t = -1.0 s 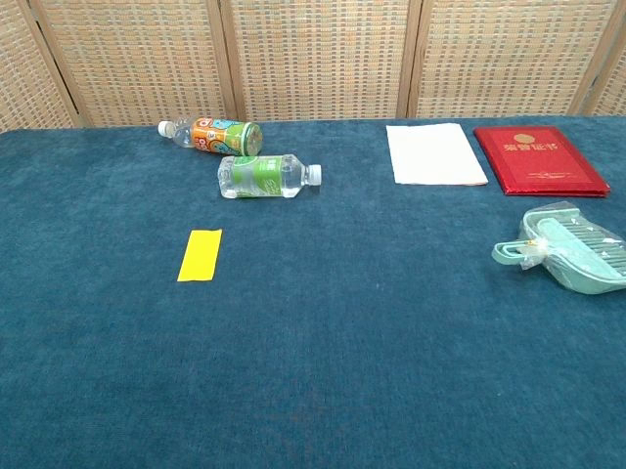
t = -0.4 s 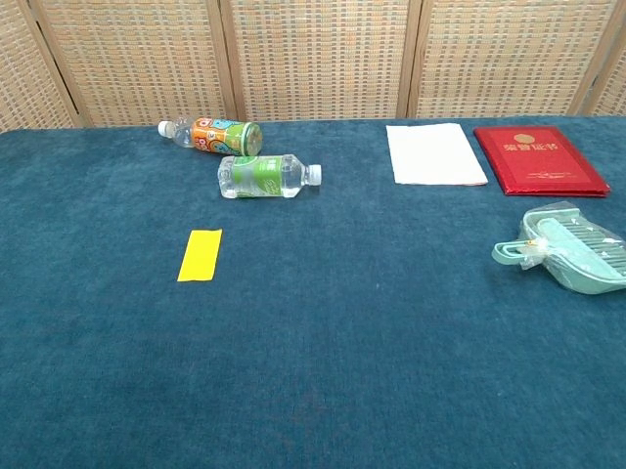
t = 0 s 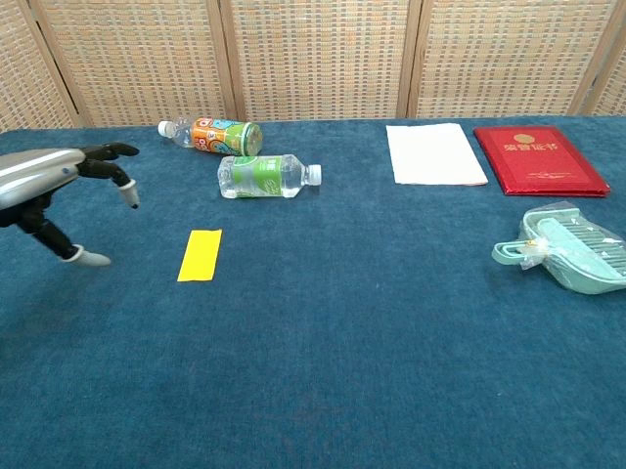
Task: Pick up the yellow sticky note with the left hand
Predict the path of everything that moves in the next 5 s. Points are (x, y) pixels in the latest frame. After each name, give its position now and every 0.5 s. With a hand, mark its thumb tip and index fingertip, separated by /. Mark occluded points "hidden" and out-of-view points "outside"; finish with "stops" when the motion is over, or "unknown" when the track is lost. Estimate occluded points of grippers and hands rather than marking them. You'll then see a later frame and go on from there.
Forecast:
left robot hand: (110, 262)/(136, 206) (198, 277)/(214, 232) (202, 284)/(216, 240) (198, 285)/(212, 240) (197, 278)/(209, 234) (184, 255)/(196, 211) (190, 277)/(205, 233) (193, 282)/(205, 240) (196, 280)/(205, 244) (198, 279)/(205, 246) (202, 264)/(204, 244)

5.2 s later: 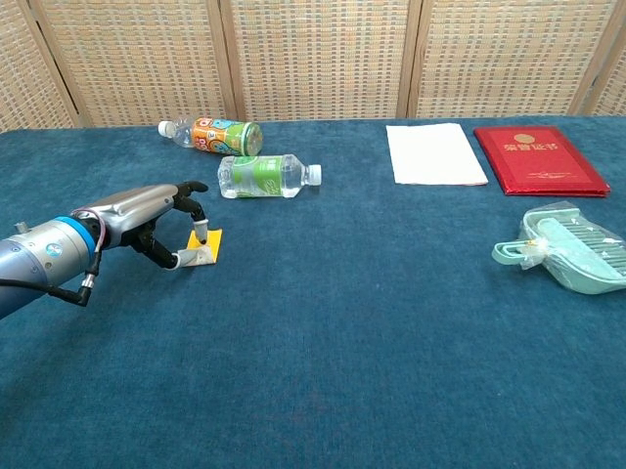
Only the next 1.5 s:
yellow sticky note: (202, 248) (202, 249) (204, 238) (212, 192)
left robot hand: (204, 254)/(203, 243) (202, 259)/(198, 252) (200, 244)/(196, 238) (205, 167)/(201, 161)

